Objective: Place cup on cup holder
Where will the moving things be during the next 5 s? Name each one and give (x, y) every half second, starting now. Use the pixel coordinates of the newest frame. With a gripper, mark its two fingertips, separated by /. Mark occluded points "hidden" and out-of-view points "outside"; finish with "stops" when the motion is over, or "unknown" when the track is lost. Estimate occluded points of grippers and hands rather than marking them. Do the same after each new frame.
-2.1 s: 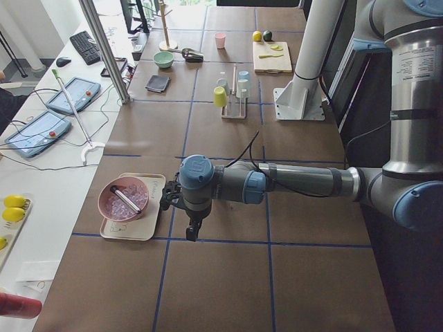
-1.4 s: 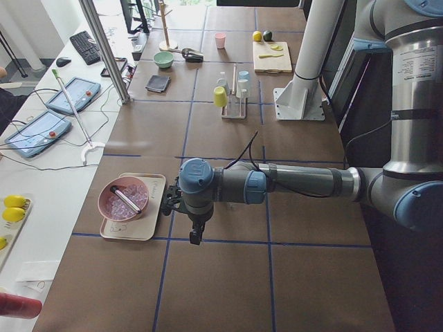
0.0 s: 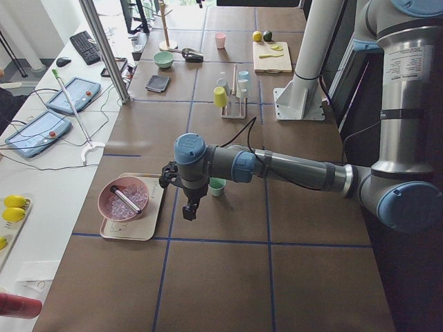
pink cup: (220, 40) (220, 40) (220, 40) (220, 40) (220, 40) (220, 40) (221, 40) (221, 39) (219, 37) (215, 36) (208, 34)
robot's left gripper: (194, 216)/(204, 194) (195, 198)/(204, 177) (191, 170)/(201, 152) (194, 168)/(202, 152) (200, 174)/(207, 157) (203, 181)/(210, 165) (204, 188)/(211, 172) (208, 191)/(214, 175) (211, 194)/(217, 178) (214, 196)/(220, 180) (218, 196)/(223, 180)
robot's right gripper: (201, 8)/(203, 2) (196, 18)/(200, 12) (196, 29)/(200, 22) (205, 40)/(208, 33) (214, 45)/(216, 37) (220, 44)/(220, 37) (223, 45)/(223, 38) (224, 45)/(223, 38) (224, 44)/(224, 39) (219, 40)/(219, 35) (210, 34)/(209, 30)

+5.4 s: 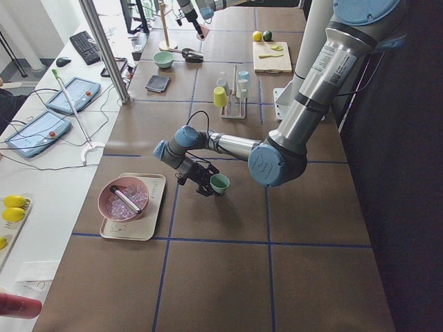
green cup: (219, 183) (212, 175) (205, 167) (198, 152) (195, 136) (195, 121) (198, 103) (208, 79) (233, 65) (239, 66) (243, 69)
pink cup: (203, 33) (198, 37) (192, 41) (184, 43) (181, 41) (182, 37) (185, 36) (193, 40) (212, 51) (219, 55) (222, 60)
robot's left gripper: (220, 196)/(225, 182) (221, 190)/(225, 179) (206, 179)/(212, 168) (191, 165)/(200, 155) (186, 139)/(198, 132) (186, 122)/(198, 118) (186, 103)/(199, 99) (202, 80)/(214, 75) (225, 66)/(236, 60) (236, 64)/(248, 59) (237, 71)/(249, 68)
robot's right gripper: (205, 37)/(203, 33) (199, 42)/(196, 39) (194, 46)/(190, 43) (187, 49)/(181, 46) (181, 47)/(174, 45) (181, 42)/(174, 39) (187, 38)/(178, 36) (195, 45)/(185, 44) (215, 52)/(204, 52) (227, 56)/(215, 58) (227, 62)/(216, 64)

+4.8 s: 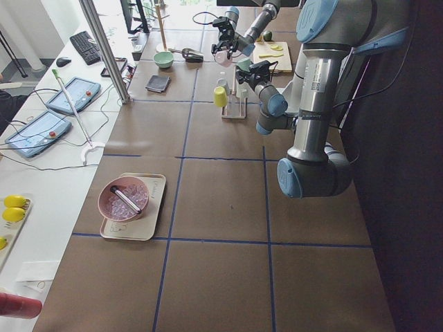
green cup: (244, 67) (242, 72) (241, 75) (241, 78) (241, 80) (242, 85) (244, 91) (245, 97) stops
pink cup: (223, 58) (220, 63) (218, 67) (221, 68) (224, 69) (225, 71) (224, 74) stops
robot's left gripper: (238, 69)/(250, 65) (235, 74)/(246, 71) (235, 75)/(245, 72) (235, 77)/(246, 74) (234, 80)/(245, 77) (235, 82)/(245, 79) (234, 82)/(248, 78) (233, 81)/(248, 76) (232, 67)/(248, 61) (226, 66)/(242, 61) (216, 84)/(231, 78)
robot's right gripper: (227, 60)/(216, 62) (225, 65)/(214, 67) (220, 68)/(210, 69) (224, 69)/(214, 71) (227, 70)/(217, 71) (229, 69)/(218, 71) (229, 67)/(215, 69) (228, 66)/(214, 68) (211, 60)/(197, 60) (193, 57)/(182, 56) (184, 59)/(178, 54)

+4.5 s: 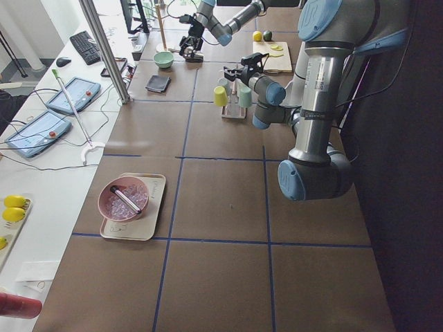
robot's left gripper: (225, 67)/(241, 61) (215, 85)/(231, 80) (207, 109)/(223, 102) (207, 136)/(220, 126) (201, 154)/(212, 143) (184, 173)/(195, 159) (184, 214)/(194, 194) (198, 257)/(201, 230) (201, 261)/(201, 234) (195, 251)/(193, 225) (191, 248)/(191, 222)
robot's right gripper: (192, 57)/(181, 56) (184, 59)/(178, 54) (185, 58)/(183, 50) (189, 53)/(186, 45) (190, 43)/(187, 35) (196, 26)/(197, 20) (209, 15)/(211, 10) (223, 8)/(224, 3) (230, 5)/outside (233, 2)/outside (234, 1)/outside

